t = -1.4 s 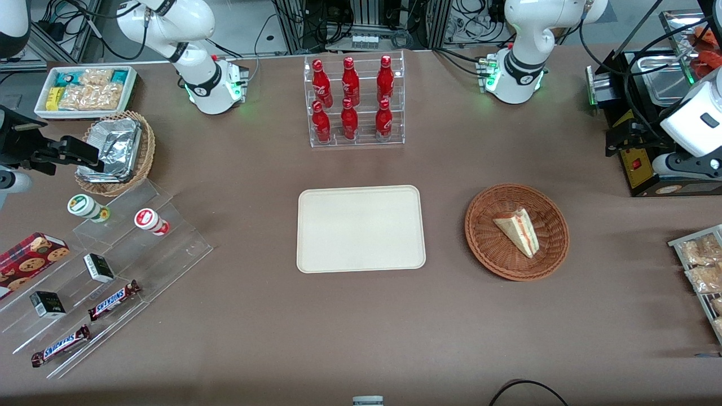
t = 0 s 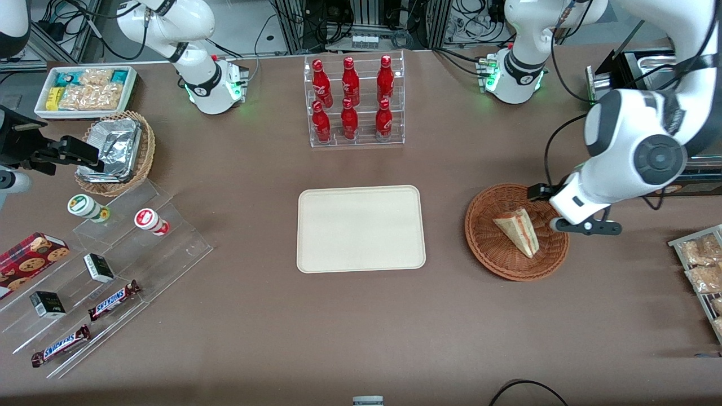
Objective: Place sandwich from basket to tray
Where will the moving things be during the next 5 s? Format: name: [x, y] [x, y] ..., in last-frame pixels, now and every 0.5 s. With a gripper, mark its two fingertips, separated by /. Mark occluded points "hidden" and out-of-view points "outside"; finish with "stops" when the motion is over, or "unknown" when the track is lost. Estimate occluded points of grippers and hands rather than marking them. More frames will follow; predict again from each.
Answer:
triangular sandwich: [519, 231] [519, 231] [519, 231] [519, 231] [519, 231] [519, 231] [522, 230] [514, 233] [470, 236] [406, 238] [381, 234]
gripper: [534, 199]/[570, 201] [519, 211]/[551, 206] [516, 227]/[539, 209] [506, 228]/[527, 208] [505, 228]/[525, 208] [507, 224]/[520, 213] [517, 218]/[521, 215] [511, 218]/[515, 215] [466, 213]/[471, 212] [408, 219]/[413, 219] [377, 217]/[381, 216]

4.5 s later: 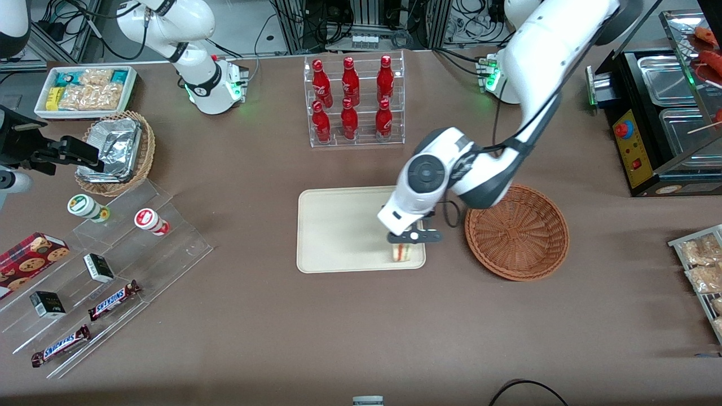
triangular sandwich: [400, 238] [379, 234] [367, 230] [364, 229] stops
gripper: [404, 219]/[409, 219] [375, 216]/[380, 216] [363, 211]/[368, 211] [358, 212]/[363, 211] [351, 214]/[369, 211] [345, 213]/[376, 208] [347, 217]/[381, 210] [362, 229]/[396, 221] [416, 219]/[454, 217] [493, 196]/[535, 201] [567, 188]/[612, 197]

